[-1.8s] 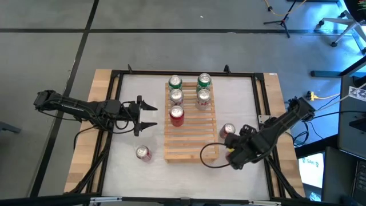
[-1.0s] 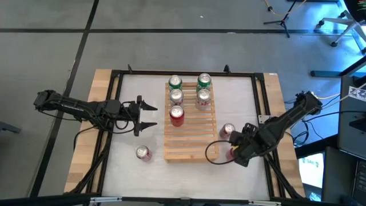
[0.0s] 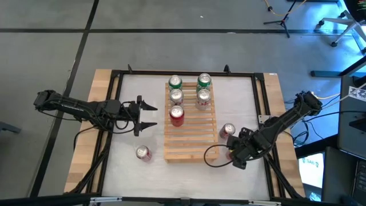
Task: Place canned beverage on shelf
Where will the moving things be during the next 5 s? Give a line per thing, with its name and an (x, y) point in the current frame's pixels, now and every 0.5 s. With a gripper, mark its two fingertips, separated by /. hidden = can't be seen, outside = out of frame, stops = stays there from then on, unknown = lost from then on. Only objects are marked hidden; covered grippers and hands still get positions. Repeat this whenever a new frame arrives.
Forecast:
robot's right gripper: (234, 157)/(238, 142) (234, 158)/(237, 143) (234, 156)/(236, 145) (236, 159)/(236, 148) (239, 159)/(234, 149) (239, 159)/(231, 151) (237, 160)/(229, 152) stops

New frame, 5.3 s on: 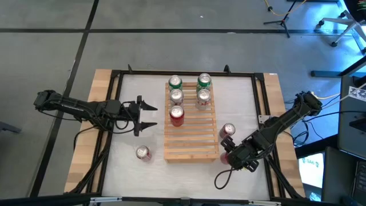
robot's left gripper: (158, 110)/(157, 123) (154, 106)/(153, 120) (147, 104)/(146, 118) (144, 102)/(143, 116) stops

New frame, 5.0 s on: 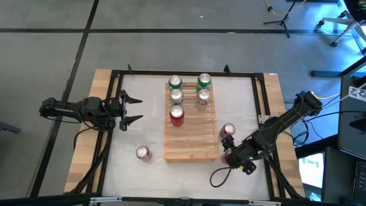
robot's right gripper: (235, 166)/(225, 152) (230, 170)/(226, 153) (228, 163)/(227, 147) (228, 164)/(231, 149) (229, 165)/(233, 151) (231, 165)/(236, 151) (229, 166)/(234, 152) (230, 164)/(234, 151) (232, 164)/(231, 150) (235, 163)/(229, 151) (236, 164)/(227, 153)

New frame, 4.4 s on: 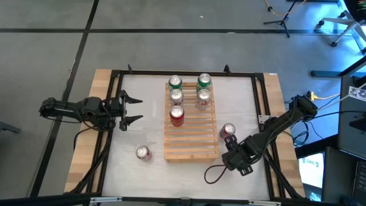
robot's right gripper: (235, 163)/(229, 151) (235, 164)/(227, 153) (241, 164)/(230, 155) (246, 159)/(233, 155) (243, 155)/(231, 152) (243, 156)/(230, 151) (243, 156)/(228, 150) (239, 159)/(228, 146) (236, 160)/(229, 145) (230, 161)/(230, 145) (231, 160)/(235, 145)

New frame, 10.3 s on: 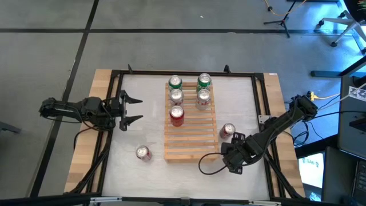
robot's right gripper: (230, 161)/(232, 148) (229, 161)/(231, 148) (229, 161)/(231, 148) (228, 161)/(230, 148) (228, 161)/(230, 148) (228, 162)/(230, 147) (228, 162)/(230, 147) (227, 162)/(230, 147) (229, 159)/(230, 148) (231, 160)/(232, 148) (234, 154)/(235, 141)

